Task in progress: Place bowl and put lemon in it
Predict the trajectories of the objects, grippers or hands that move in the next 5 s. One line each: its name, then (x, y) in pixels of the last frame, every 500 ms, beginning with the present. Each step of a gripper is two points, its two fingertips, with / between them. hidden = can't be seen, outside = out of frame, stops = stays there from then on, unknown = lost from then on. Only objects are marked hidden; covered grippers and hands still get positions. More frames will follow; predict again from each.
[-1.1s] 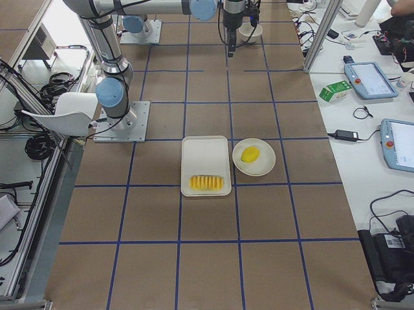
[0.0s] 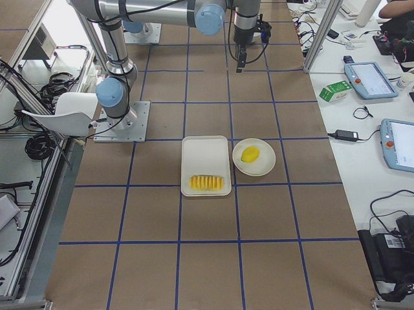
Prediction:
yellow lemon: (250, 154) (250, 154) (250, 154) (250, 154) (250, 154) (249, 149) (251, 129) (249, 103) (246, 77) (245, 66) (242, 59)
small white bowl: (250, 32) (250, 32) (250, 32) (250, 32) (250, 32) (251, 32) (251, 32) hidden hidden (234, 61) (234, 62)
right gripper (near arm): (239, 72)/(241, 66) (249, 106)/(247, 97) (260, 139)/(253, 128) (262, 159)/(252, 146) (257, 162)/(249, 150) (256, 155)/(249, 145) (255, 135)/(250, 125) (252, 110)/(249, 100) (248, 85)/(247, 75) (245, 74)/(245, 64) (242, 66)/(242, 57)
left gripper (far arm): outside outside (247, 20)/(249, 16) (248, 25)/(249, 20) (248, 31)/(250, 26) (249, 31)/(250, 26) (249, 29)/(250, 25) outside outside outside outside

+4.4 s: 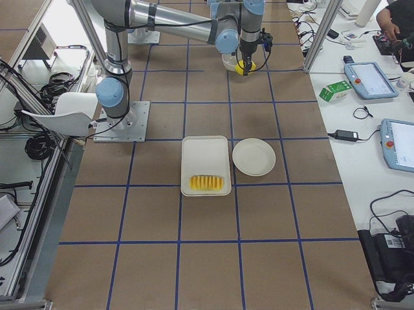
yellow lemon: (245, 67) (242, 60) (239, 53) (234, 50) (234, 57) (235, 63) stops
right gripper (near arm): (246, 75)/(246, 65) (242, 67)/(243, 58) (239, 60)/(240, 51) (233, 57)/(234, 48) (233, 62)/(234, 54) (233, 63)/(234, 57) (233, 56)/(235, 50) (230, 53)/(231, 47) (224, 51)/(224, 46) stops

